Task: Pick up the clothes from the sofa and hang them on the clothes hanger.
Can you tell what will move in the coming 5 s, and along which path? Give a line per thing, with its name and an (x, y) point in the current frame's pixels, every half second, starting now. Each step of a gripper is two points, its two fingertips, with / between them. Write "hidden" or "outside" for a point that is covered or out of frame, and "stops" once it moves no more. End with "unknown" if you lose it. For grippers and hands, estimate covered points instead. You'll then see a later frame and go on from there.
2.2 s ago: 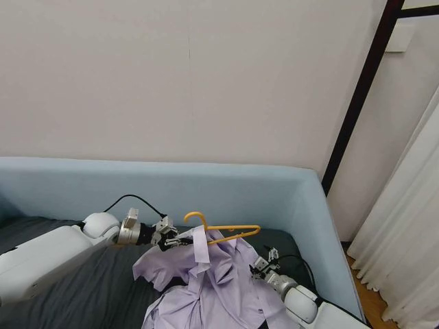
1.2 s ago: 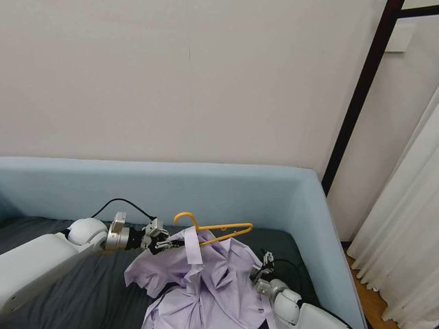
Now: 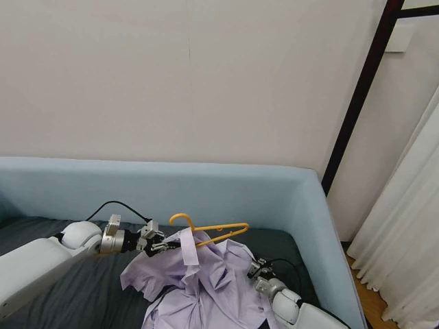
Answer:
lavender shirt: (204, 286) (202, 282) (201, 271) (200, 261) (203, 257) (206, 253) (215, 246) (222, 243) (212, 236) (208, 232) (215, 236)
orange plastic hanger: (194, 235) (187, 237) (178, 238) (175, 237) (173, 237) (174, 232) (188, 214) (202, 187) (197, 178) (200, 173) (216, 176)
robot's left gripper: (182, 244)/(182, 244) (175, 244)/(175, 245) (166, 245)/(166, 246) (162, 241)/(162, 242) (159, 243)/(159, 244) (160, 237)/(160, 238) (181, 224)/(181, 225) (189, 193)/(189, 194) (184, 180)/(184, 181) (186, 180)/(186, 180) (198, 175)/(199, 176)
robot's right gripper: (255, 256)/(254, 257) (254, 249)/(254, 249) (261, 213)/(261, 213) (266, 193)/(266, 193) (276, 182)/(275, 182) (276, 176)/(276, 176) (269, 166)/(269, 166) (259, 190)/(259, 190) (255, 224)/(252, 226) (280, 219)/(261, 229) (288, 212)/(258, 224)

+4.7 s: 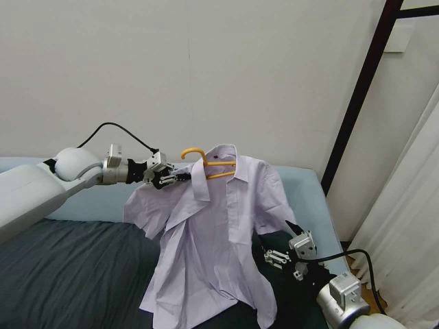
lavender shirt: (209, 232) (219, 239) (224, 241) (228, 243) (229, 242) (234, 237) (237, 234) (235, 231) (223, 229) (231, 226) (248, 239)
orange plastic hanger: (207, 170) (222, 180) (231, 186) (237, 189) (236, 188) (239, 183) (241, 179) (236, 174) (219, 166) (227, 166) (245, 186)
robot's left gripper: (193, 174)/(193, 175) (206, 185)/(206, 186) (220, 191)/(220, 191) (219, 197)/(219, 197) (221, 195)/(221, 196) (224, 192)/(224, 192) (224, 186)/(224, 186) (221, 183)/(221, 183) (204, 173)/(204, 173) (209, 169)/(209, 169) (227, 191)/(227, 192)
robot's right gripper: (288, 224)/(262, 237) (284, 198)/(256, 201) (288, 190)/(259, 196) (281, 198)/(267, 202) (274, 199)/(274, 199) (261, 202)/(261, 202) (255, 211)/(255, 211) (254, 219)/(248, 225) (269, 209)/(248, 230) (304, 163)/(283, 190) (309, 182)/(292, 208)

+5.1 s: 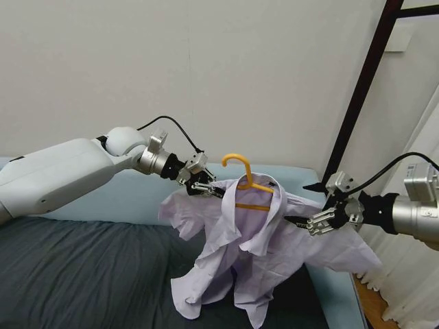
lavender shirt: (252, 242) (256, 247) (258, 249) (261, 251) (268, 242) (278, 214) (289, 185) (296, 179) (301, 188) (305, 193) (304, 193)
orange plastic hanger: (248, 191) (253, 199) (252, 203) (257, 200) (265, 188) (280, 156) (295, 124) (301, 117) (302, 127) (304, 134) (304, 133)
robot's left gripper: (231, 196)/(231, 196) (235, 204)/(235, 205) (235, 206)/(235, 207) (241, 195)/(239, 200) (212, 173)/(208, 196) (188, 146)/(197, 175) (183, 145)/(210, 161) (227, 144)/(252, 148) (260, 141)/(286, 143) (267, 147)/(280, 149) (277, 150)/(277, 150)
robot's right gripper: (305, 188)/(288, 215) (294, 202)/(283, 220) (285, 215)/(283, 218) (284, 216)/(283, 218) (292, 198)/(291, 200) (307, 170)/(305, 171) (315, 143)/(314, 144) (318, 131)/(317, 131) (321, 141)/(319, 141) (324, 145)/(322, 146) (323, 145)/(321, 145)

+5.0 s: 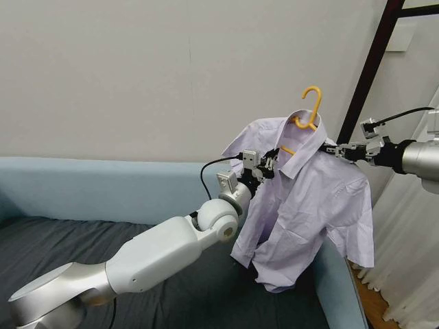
lavender shirt: (304, 193) (305, 191) (302, 187) (307, 167) (322, 141) (334, 138) (357, 125) (369, 134) (375, 137) (373, 136) (369, 131)
orange plastic hanger: (304, 133) (305, 130) (308, 125) (322, 105) (342, 76) (358, 61) (381, 47) (398, 48) (405, 45) (409, 40) (406, 35)
robot's left gripper: (277, 150)/(277, 150) (283, 146)/(283, 146) (244, 167)/(255, 170) (180, 209)/(205, 214) (145, 254)/(176, 253) (134, 273)/(167, 270) (131, 275)/(163, 271) (132, 275)/(164, 271) (131, 276)/(163, 271) (125, 277)/(158, 271) (120, 275)/(154, 270)
robot's right gripper: (323, 145)/(321, 145) (323, 142)/(322, 142) (324, 139)/(322, 139) (328, 117)/(327, 117) (357, 87)/(355, 86) (374, 69)/(371, 69) (403, 56)/(400, 56) (426, 50)/(422, 51) (434, 47)/(430, 48) (416, 45)/(412, 46) (409, 46)/(406, 47)

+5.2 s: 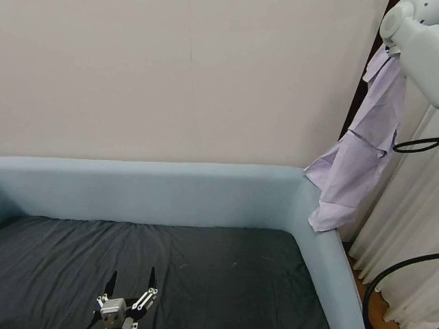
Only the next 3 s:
lavender shirt: (368, 128) (371, 128) (367, 127) (366, 128) (361, 126) stops
orange plastic hanger: (405, 33) (405, 33) (401, 33) (401, 36) (399, 41) stops
robot's left gripper: (117, 274)/(151, 269) (108, 268)/(144, 264) (106, 267)/(142, 262) (107, 268)/(143, 262) (110, 272)/(146, 267) (113, 275)/(148, 269) (119, 279)/(153, 273)
robot's right gripper: (412, 43)/(409, 43) (411, 50)/(408, 50) (400, 55)/(397, 55) (403, 55)/(389, 57) (405, 39)/(369, 48) (331, 72)/(301, 74) (318, 160)/(291, 162)

